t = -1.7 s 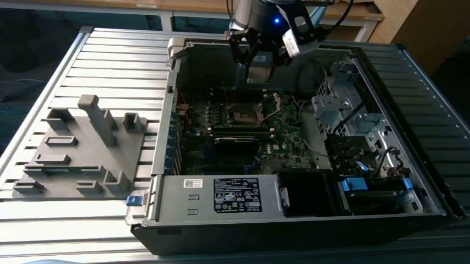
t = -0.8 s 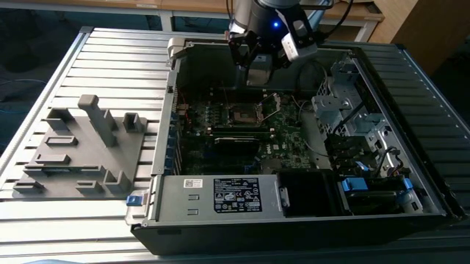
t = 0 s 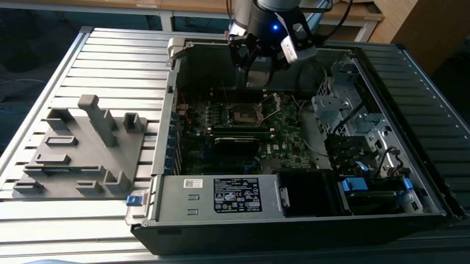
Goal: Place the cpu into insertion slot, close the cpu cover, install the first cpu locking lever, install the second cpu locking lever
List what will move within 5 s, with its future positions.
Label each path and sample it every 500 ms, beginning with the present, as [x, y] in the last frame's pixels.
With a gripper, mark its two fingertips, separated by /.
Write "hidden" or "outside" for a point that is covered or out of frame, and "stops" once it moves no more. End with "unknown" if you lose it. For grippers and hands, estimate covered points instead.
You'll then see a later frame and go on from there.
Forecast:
square silver cpu: [257, 79] [257, 81] [257, 83] [257, 84] [256, 85] [255, 87] [254, 88] [254, 91] [252, 93] [251, 95] [250, 98]
gripper: [267, 83]/[247, 82] [267, 85]/[247, 84] [266, 87]/[247, 86] [266, 87]/[247, 86] [266, 89]/[247, 88] [266, 90]/[246, 89] [264, 91]/[245, 91] [263, 94]/[244, 93] [262, 97]/[243, 96] [261, 98]/[243, 97] [260, 100]/[242, 100]

